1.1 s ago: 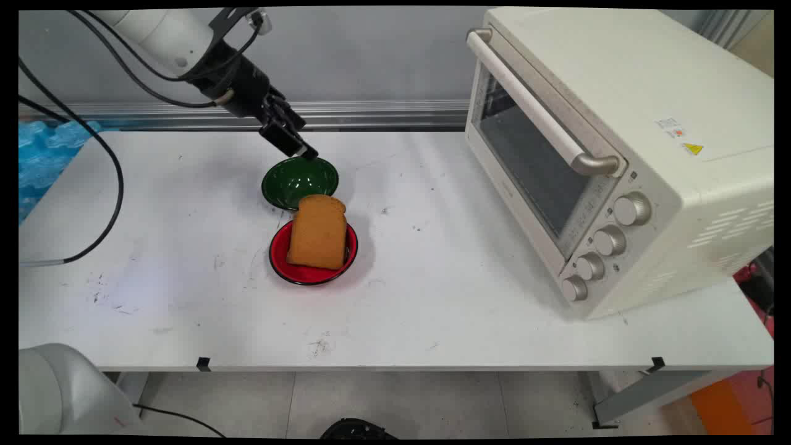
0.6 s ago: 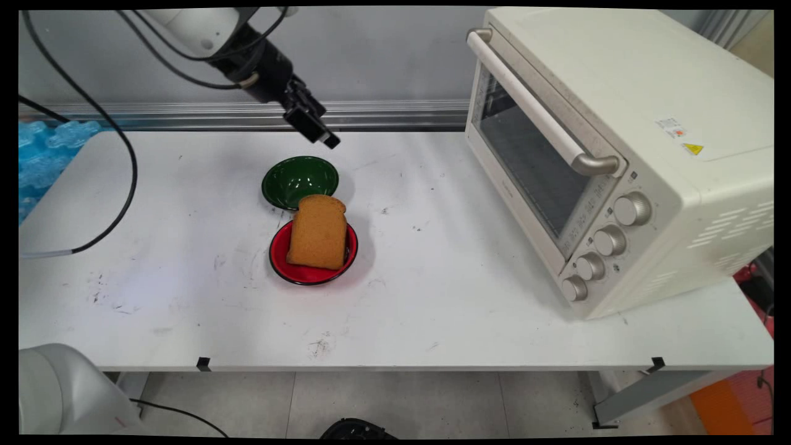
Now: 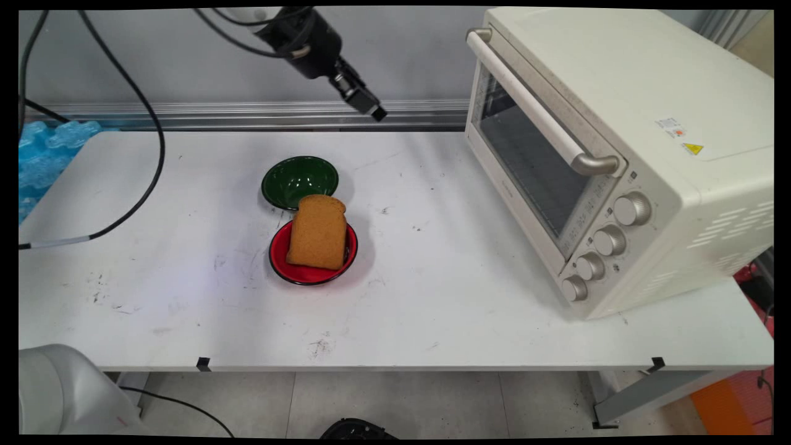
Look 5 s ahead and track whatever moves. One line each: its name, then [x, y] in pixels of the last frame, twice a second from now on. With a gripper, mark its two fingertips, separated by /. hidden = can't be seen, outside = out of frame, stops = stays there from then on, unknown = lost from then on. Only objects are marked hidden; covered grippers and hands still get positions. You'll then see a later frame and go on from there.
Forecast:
toaster oven door with handle: [533, 146] [533, 146] [533, 146] [533, 146] [533, 146] [533, 146] [533, 146] [532, 146] [528, 148] [520, 151] [507, 156]
black robot gripper: [382, 117]/[374, 103] [416, 94]/[414, 89] [449, 76]/[452, 70] [476, 62]/[481, 56] [502, 55]/[507, 48] [516, 63]/[522, 54] [523, 73]/[529, 66] [522, 83]/[530, 74] [515, 90]/[522, 81] [501, 100]/[509, 91] [480, 115]/[488, 106]

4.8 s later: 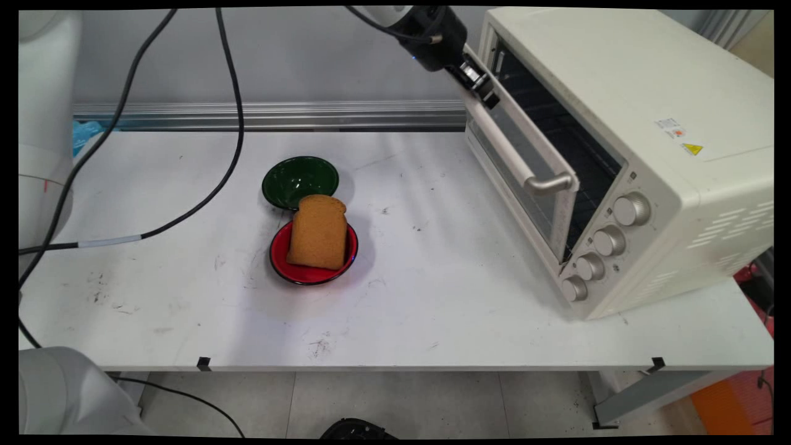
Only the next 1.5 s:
toaster oven door with handle: [513, 153] [499, 160] [485, 167] [473, 176]
black robot gripper: [489, 108]/[497, 99] [465, 126]/[474, 117] [445, 139]/[452, 132] [425, 155]/[433, 147]

